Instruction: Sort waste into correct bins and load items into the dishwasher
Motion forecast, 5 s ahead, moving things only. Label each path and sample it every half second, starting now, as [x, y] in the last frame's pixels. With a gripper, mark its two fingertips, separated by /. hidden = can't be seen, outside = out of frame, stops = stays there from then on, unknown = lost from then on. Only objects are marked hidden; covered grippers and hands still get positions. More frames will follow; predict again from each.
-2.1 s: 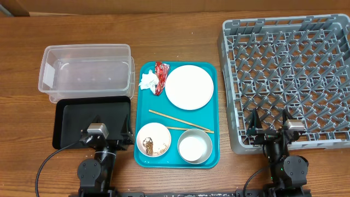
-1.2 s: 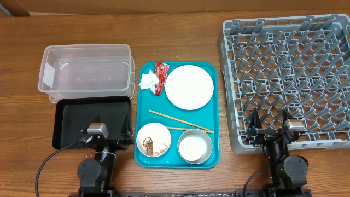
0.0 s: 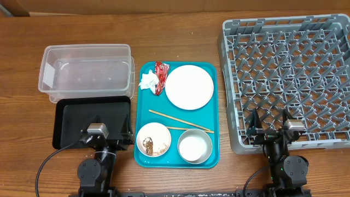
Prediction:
white cup: [192, 148] [192, 148] [192, 148] [192, 148] [192, 148] [192, 148] [192, 148] [192, 149] [191, 149] [191, 142] [192, 121]
robot's left gripper: [100, 116]/[127, 115] [100, 116]/[127, 115] [100, 116]/[127, 115] [100, 108]/[128, 112] [96, 100]/[129, 110] [116, 65]/[143, 70] [158, 100]/[182, 101] [180, 131]/[199, 139] [180, 134]/[193, 139] [181, 141]/[184, 142] [180, 118]/[180, 118]
robot's right gripper: [254, 109]/[282, 110] [254, 109]/[282, 110] [254, 109]/[282, 110] [248, 110]/[276, 104] [252, 109]/[282, 101] [245, 87]/[275, 83] [237, 82]/[263, 86] [258, 76]/[282, 91] stops

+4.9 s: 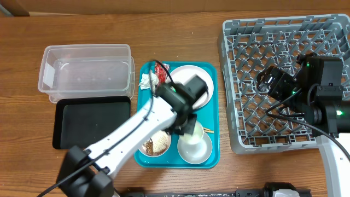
white cup: [191, 132] [192, 78] [199, 68] [200, 69] [205, 71] [204, 72] [209, 70] [245, 67] [280, 101] [273, 110] [268, 114]
robot's left gripper: [180, 130]/[180, 130] [175, 72]/[175, 72] [184, 69]/[184, 69] [185, 71]/[185, 71] [189, 72]/[189, 72] [191, 73]/[191, 73] [191, 73]/[194, 74] [173, 62]/[180, 61] [165, 59]/[174, 56] [164, 65]/[174, 59] [164, 65]/[174, 60]
robot's right gripper: [258, 76]/[283, 91] [238, 70]/[254, 74] [212, 87]/[215, 73] [210, 83]/[215, 68] [214, 80]/[219, 66] [207, 84]/[208, 71] [207, 82]/[207, 71] [249, 69]/[258, 71] [284, 104]/[299, 115] [267, 105]/[282, 115] [265, 102]/[285, 115]

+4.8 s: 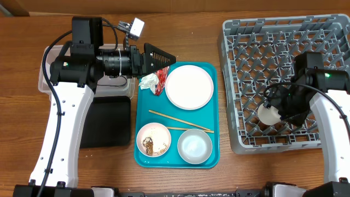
empty grey-white bowl: [195, 146] [195, 146] [195, 146] [195, 146] [195, 146] [195, 146] [197, 144] [209, 97] [311, 57] [333, 53] [328, 55]
robot's left gripper: [164, 65]/[174, 59] [160, 76]/[173, 70] [165, 112]/[190, 117] [121, 91]/[153, 85] [67, 105]/[100, 87] stops
robot's right gripper: [265, 106]/[284, 119] [264, 81]/[284, 93] [267, 61]/[286, 72] [211, 110]/[231, 109] [205, 133]/[221, 130] [203, 148]/[215, 145] [212, 147]/[212, 147] [227, 101]/[228, 101] [325, 69]/[325, 69] [340, 72]/[340, 72] [331, 72]/[331, 72]

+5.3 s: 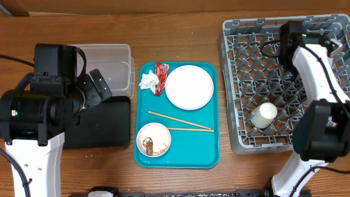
empty grey-white bowl: [319, 57] [309, 58] [298, 61] [282, 65] [278, 67] stops
pale pink plate: [189, 87] [189, 87] [189, 87] [189, 87] [189, 87] [189, 87] [188, 90] [186, 95] [195, 68] [266, 34] [313, 23]
robot's right gripper: [322, 76]/[323, 76] [310, 72]/[310, 72] [301, 74]/[305, 77] [269, 67]/[285, 73] [202, 85]/[217, 85] [205, 107]/[214, 111] [202, 103]/[210, 108] [207, 109]/[207, 109] [216, 79]/[216, 79] [300, 45]/[300, 45] [328, 46]/[328, 46]

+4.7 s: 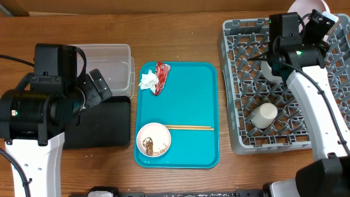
pale pink plate: [309, 19] [316, 27] [324, 35] [331, 44] [328, 50] [324, 57] [321, 63] stops
robot's right gripper: [323, 46]/[323, 47] [339, 57]/[340, 57] [345, 51]/[345, 51] [344, 55]/[344, 55] [322, 55]/[331, 56] [288, 48]/[298, 48] [210, 62]/[223, 61] [166, 92]/[175, 92] [178, 103]/[188, 103] [186, 117]/[194, 111] [188, 127]/[195, 120]

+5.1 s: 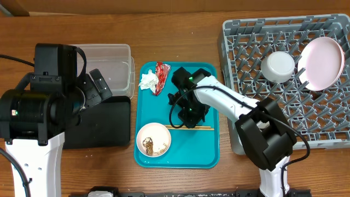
wooden chopstick: [179, 126] [179, 125] [179, 117] [179, 115] [179, 115] [179, 115] [179, 115] [180, 109] [184, 103] [193, 83] [203, 57]
wooden chopstick: [182, 129] [182, 127] [181, 120] [182, 119] [182, 119] [182, 119] [182, 119] [182, 119] [175, 126] [170, 131] [170, 131]
red wrapper: [161, 77] [161, 77] [161, 77] [161, 77] [161, 77] [161, 77] [161, 77] [161, 77] [166, 77] [169, 79] [170, 81]
robot's right gripper: [188, 128]/[194, 121] [187, 128]/[191, 123] [186, 120]/[191, 114] [193, 125]/[199, 117] [182, 118]/[189, 109] [180, 116]/[187, 108] [180, 115]/[186, 107] [184, 113]/[186, 110] [190, 111]/[190, 110] [187, 88]/[187, 88] [237, 51]/[237, 51]

